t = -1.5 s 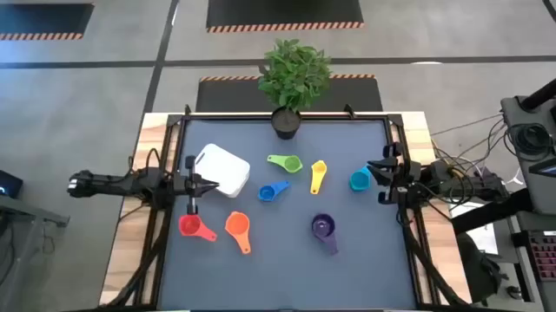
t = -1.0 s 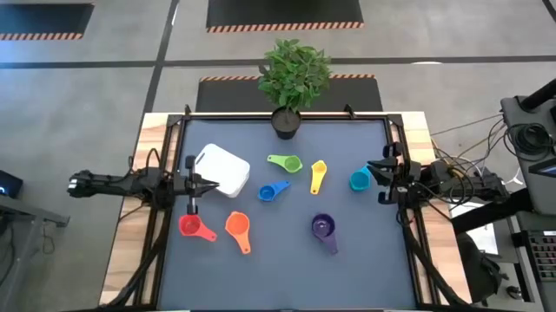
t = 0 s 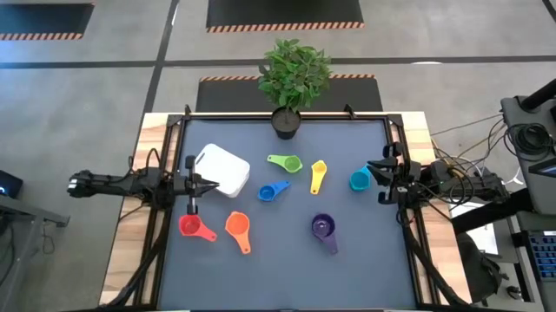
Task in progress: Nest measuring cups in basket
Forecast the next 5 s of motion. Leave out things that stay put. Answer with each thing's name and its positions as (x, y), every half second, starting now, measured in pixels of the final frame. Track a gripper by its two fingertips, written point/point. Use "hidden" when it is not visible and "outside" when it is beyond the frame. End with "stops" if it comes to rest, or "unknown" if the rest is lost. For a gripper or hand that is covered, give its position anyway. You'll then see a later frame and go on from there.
robot's left gripper: (220, 185)/(220, 185) (220, 185)/(220, 185) (219, 183)/(219, 183) (203, 170)/(203, 170) (196, 167)/(196, 167) (196, 164)/(196, 164) (208, 165)/(208, 165) (249, 180)/(249, 180) (253, 212)/(253, 212) (248, 231)/(248, 231) (243, 227)/(249, 230)
robot's right gripper: (359, 168)/(359, 166) (359, 168)/(359, 166) (359, 168)/(359, 165) (362, 158)/(362, 156) (360, 154)/(360, 151) (363, 162)/(363, 160) (362, 165)/(363, 162) stops

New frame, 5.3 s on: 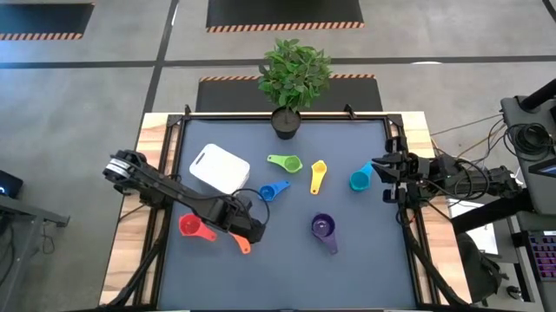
orange measuring cup: (239, 231) (239, 231) (249, 228) (267, 223) (290, 218) (305, 222) (314, 226) (321, 230) stops
robot's left gripper: (243, 224)/(251, 227) (246, 227)/(250, 229) (248, 228)/(248, 228) (276, 219)/(276, 219) (300, 216)/(300, 216) (313, 223)/(313, 223) (323, 228)/(323, 228) (324, 231)/(324, 231) (323, 230)/(324, 232) (321, 228)/(323, 232) (301, 231)/(301, 231)

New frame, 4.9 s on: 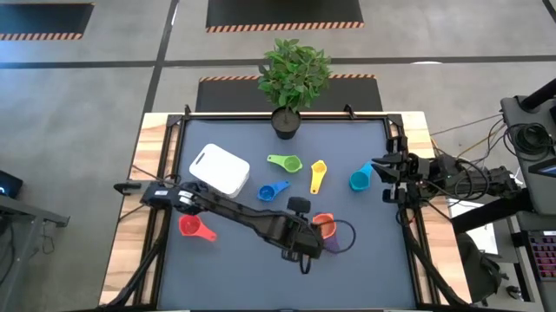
robot's left gripper: (303, 227)/(302, 228) (300, 238)/(300, 238) (301, 240)/(301, 240) (303, 241)/(303, 241) (305, 243)/(305, 243) (311, 248)/(311, 248) (319, 250)/(319, 250) (316, 250)/(316, 250) (319, 251)/(319, 251) (324, 250)/(324, 250) (327, 250)/(327, 250)
robot's right gripper: (359, 166)/(359, 163) (359, 171)/(359, 168) (351, 190)/(350, 188) (352, 214)/(352, 212) (354, 222)/(354, 220) (350, 228)/(350, 226) (344, 232)/(344, 230) stops

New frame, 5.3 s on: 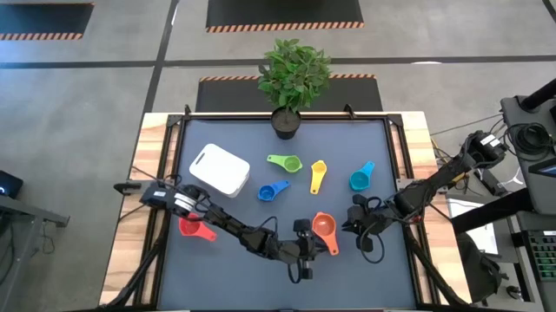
robot's left gripper: (327, 249)/(327, 249) (328, 247)/(328, 247) (328, 248)/(328, 248) (330, 247)/(330, 247) (330, 248)/(330, 248) (312, 240)/(312, 240) (280, 212)/(280, 212) (259, 197)/(259, 197) (244, 200)/(244, 200) (208, 228)/(208, 228) (198, 218)/(206, 221)
robot's right gripper: (342, 230)/(342, 227) (342, 230)/(342, 227) (342, 230)/(342, 227) (342, 230)/(342, 227) (343, 229)/(343, 227) (342, 223)/(342, 221) (333, 216)/(333, 213) (318, 207)/(319, 205) (310, 206)/(310, 203) (320, 203)/(320, 200) (322, 203)/(322, 201)

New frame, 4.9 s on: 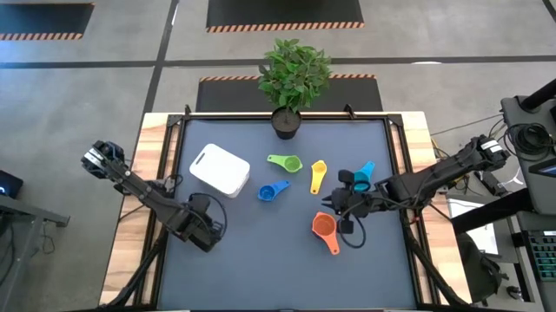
red measuring cup: hidden hidden hidden hidden hidden (195, 223) (228, 223) (257, 223) (278, 223) (299, 223) (313, 224)
robot's left gripper: (198, 219)/(204, 222) (195, 220)/(204, 224) (195, 221)/(203, 223) (192, 221)/(200, 223) (193, 221)/(198, 222) (196, 223)/(197, 223) (227, 224)/(227, 224) (278, 228)/(278, 228) (302, 228)/(302, 228) (317, 225)/(317, 225) (320, 227)/(321, 228)
robot's right gripper: (322, 203)/(322, 201) (325, 202)/(325, 200) (326, 202)/(326, 199) (326, 202)/(326, 199) (326, 202)/(326, 200) (326, 202)/(326, 200) (337, 203)/(337, 200) (347, 208)/(347, 205) stops

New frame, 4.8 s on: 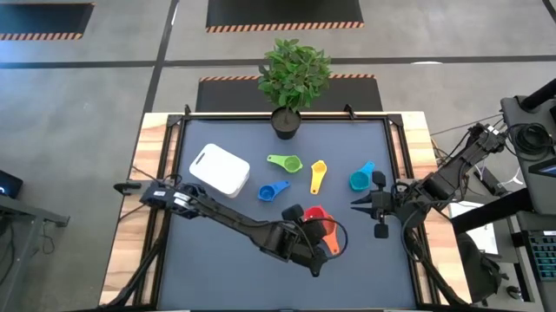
robot's left gripper: (319, 227)/(319, 228) (324, 232)/(324, 233) (324, 230)/(326, 235) (310, 217)/(313, 225) (297, 219)/(298, 225) (287, 209)/(287, 214) (286, 225)/(286, 231) (281, 222)/(282, 228) (281, 222)/(282, 228) (287, 229)/(287, 234) (296, 235)/(296, 235)
robot's right gripper: (351, 207)/(351, 205) (351, 206)/(351, 203) (351, 206)/(351, 203) (349, 208)/(349, 205) (340, 212)/(340, 210) (333, 213)/(333, 213) (327, 218)/(327, 218) (325, 215)/(325, 215) (324, 215)/(324, 215) (328, 219)/(328, 219) (341, 225)/(341, 225)

